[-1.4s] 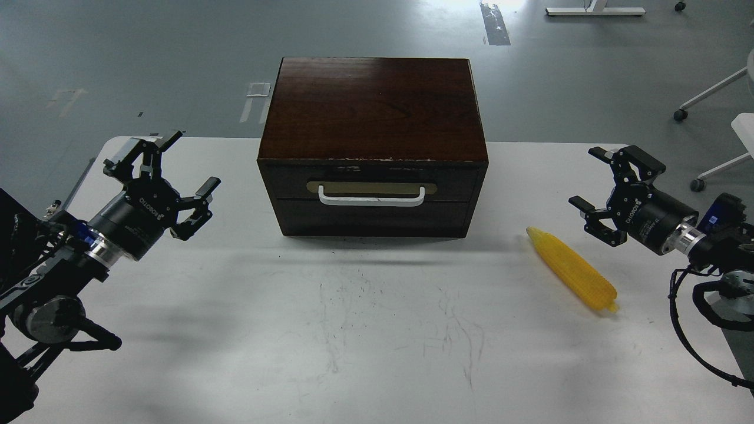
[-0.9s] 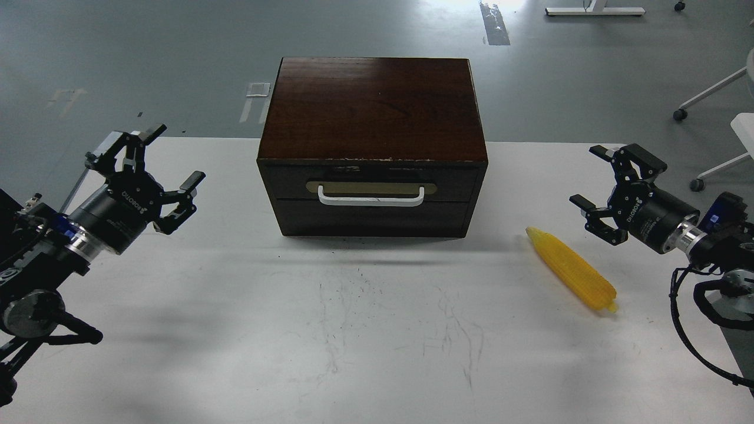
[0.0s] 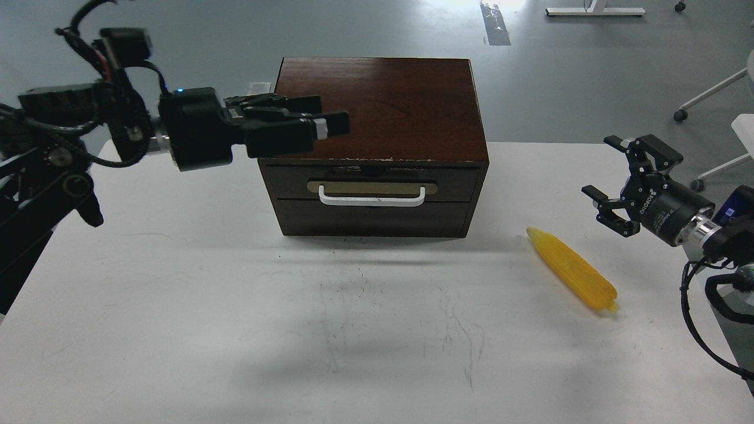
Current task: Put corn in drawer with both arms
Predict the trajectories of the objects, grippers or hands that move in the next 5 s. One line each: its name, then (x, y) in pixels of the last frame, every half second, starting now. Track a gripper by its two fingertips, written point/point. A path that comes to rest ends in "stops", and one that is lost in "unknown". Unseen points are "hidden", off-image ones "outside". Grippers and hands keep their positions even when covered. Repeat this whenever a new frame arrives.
wooden drawer with white handle: (372, 172) (372, 172) (372, 172) (372, 172) (372, 175) (372, 187) (372, 210) stops
robot's left gripper: (357, 125)/(332, 106) (407, 221)/(391, 170) (388, 236)/(375, 188) (379, 238)/(365, 191) (378, 243)/(364, 197) (389, 272)/(379, 221) (399, 316)/(397, 259) (394, 305)/(391, 247) (401, 165)/(376, 146) (199, 58)/(223, 113) (155, 98)/(191, 146)
robot's right gripper: (611, 140)/(589, 186) (612, 139)/(590, 185) (616, 139)/(593, 185) (616, 139)/(593, 185) (617, 139)/(594, 185) (619, 141)/(596, 187) (619, 141)/(596, 187) (619, 141)/(597, 187) (633, 136)/(609, 183) (646, 145)/(624, 191) (605, 191)/(627, 216)

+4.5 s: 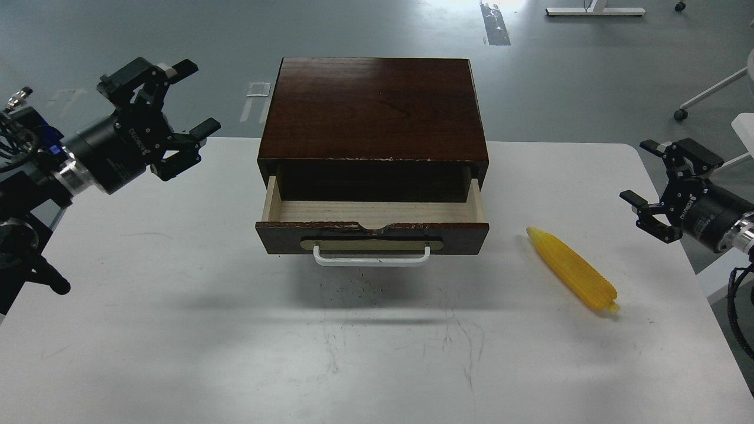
yellow corn cob: (574, 271) (574, 271) (574, 271) (573, 271) (560, 137) (432, 105) (376, 153) (372, 177) (376, 191) (380, 204) (384, 214)
robot's left gripper: (184, 60)/(211, 114) (156, 99)/(192, 147) (161, 101)/(196, 149) (164, 101)/(199, 149) (160, 97)/(196, 145) (151, 89)/(188, 138) (137, 85)/(175, 135) stops
robot's right gripper: (647, 146)/(627, 192) (601, 198)/(625, 220) (569, 262)/(603, 259) (573, 275)/(575, 274) (567, 166)/(567, 166) (448, 93)/(448, 93) (389, 163)/(389, 163) (395, 196)/(397, 184) (393, 211)/(397, 180) (390, 214)/(399, 172) (400, 101)/(434, 79)

